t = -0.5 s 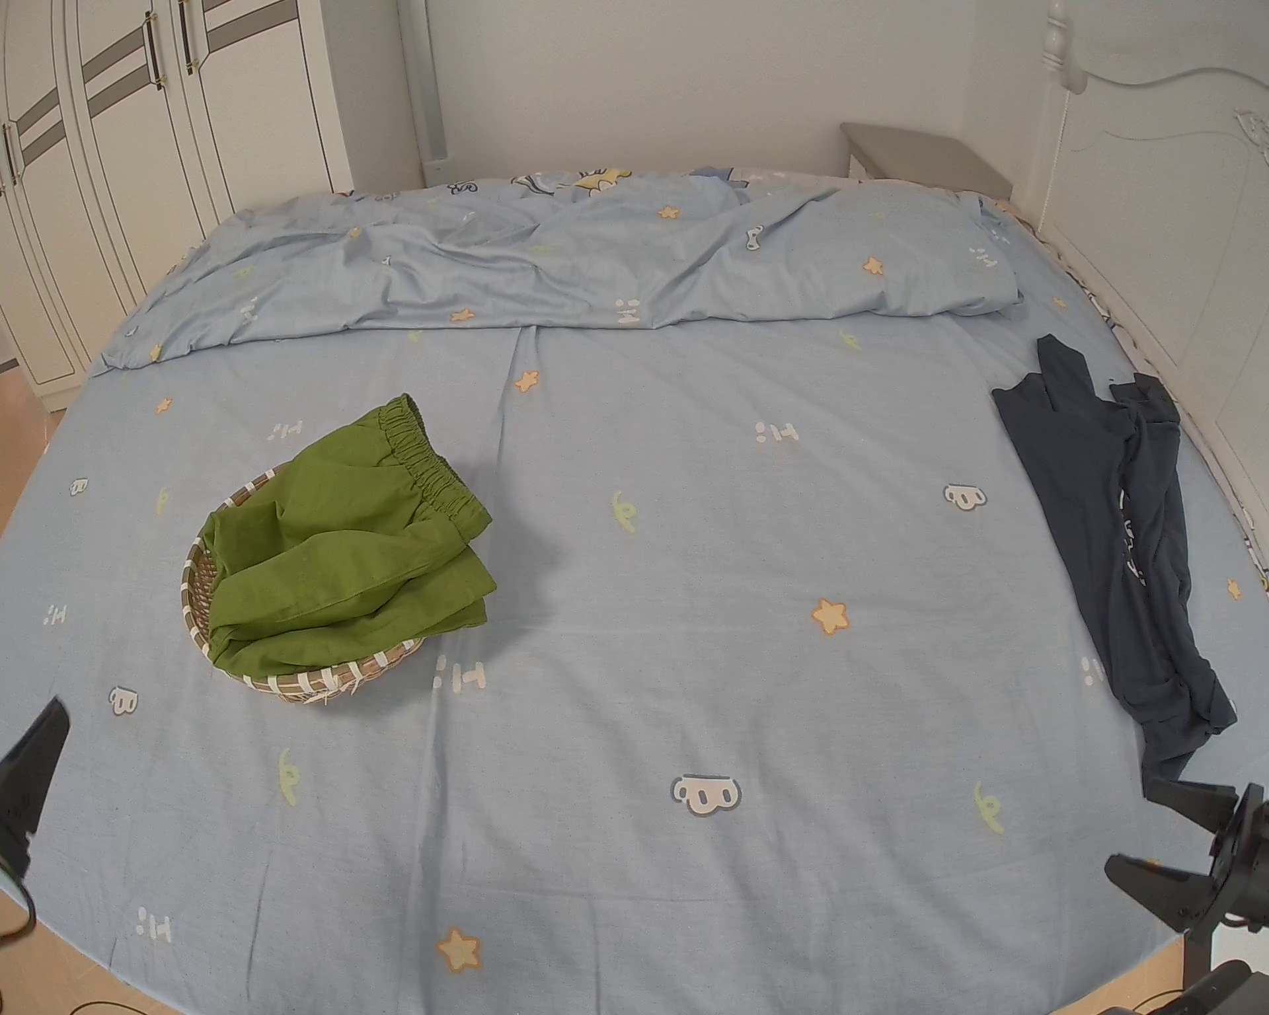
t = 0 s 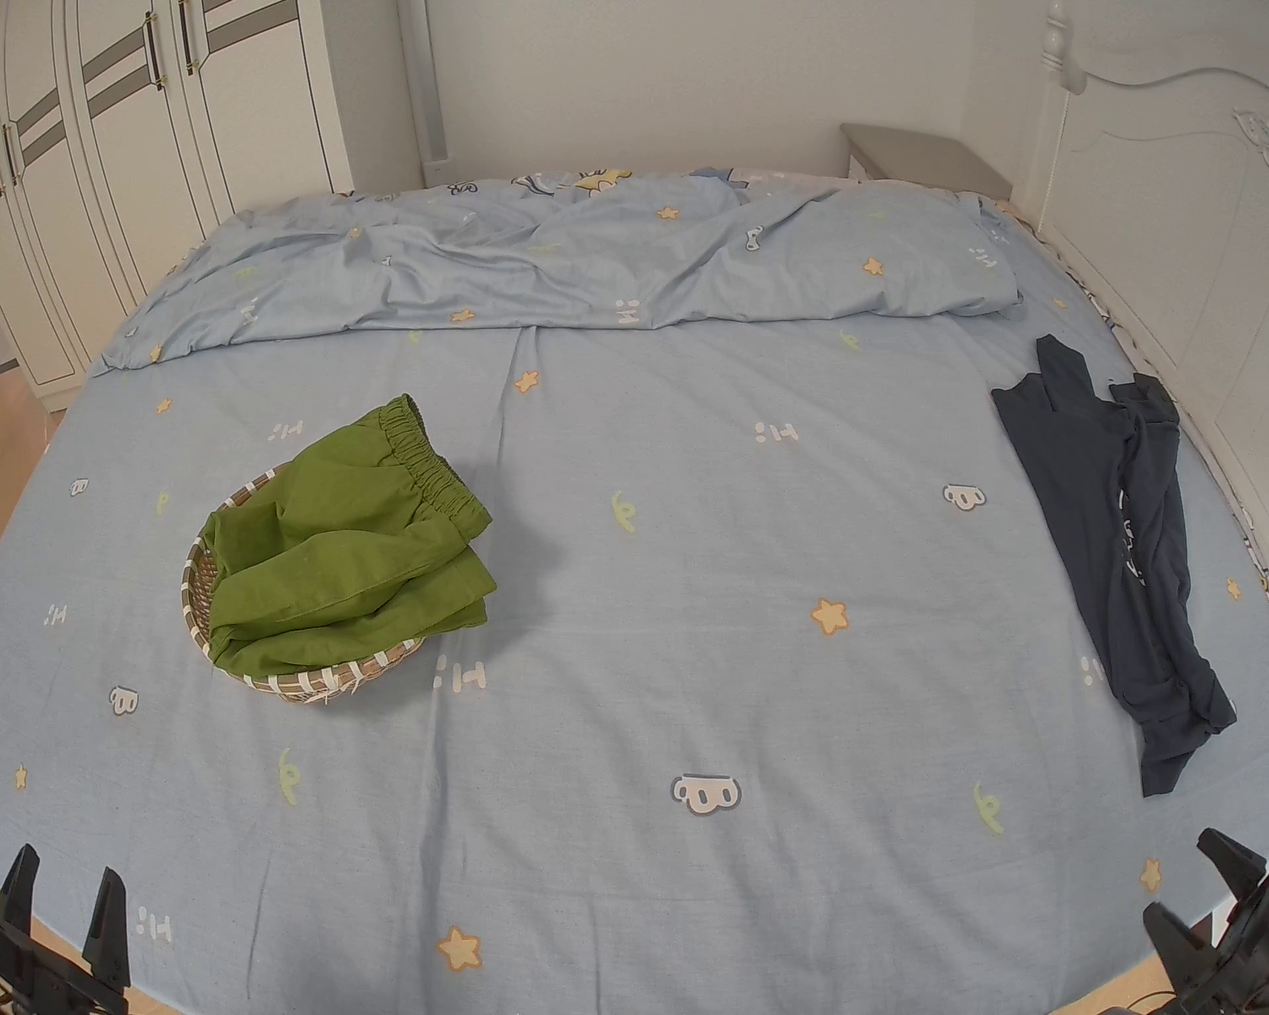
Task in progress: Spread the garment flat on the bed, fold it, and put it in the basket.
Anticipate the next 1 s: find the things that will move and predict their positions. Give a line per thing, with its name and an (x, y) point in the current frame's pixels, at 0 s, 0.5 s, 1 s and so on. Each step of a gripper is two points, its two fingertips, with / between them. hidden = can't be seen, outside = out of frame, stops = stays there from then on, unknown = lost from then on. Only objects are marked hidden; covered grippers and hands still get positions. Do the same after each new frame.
robot's left gripper: (28, 840)/(105, 866) (56, 850)/(147, 901) (56, 850)/(147, 901)
robot's right gripper: (1139, 913)/(1194, 839) (1191, 841)/(1254, 801) (1191, 848)/(1259, 805)

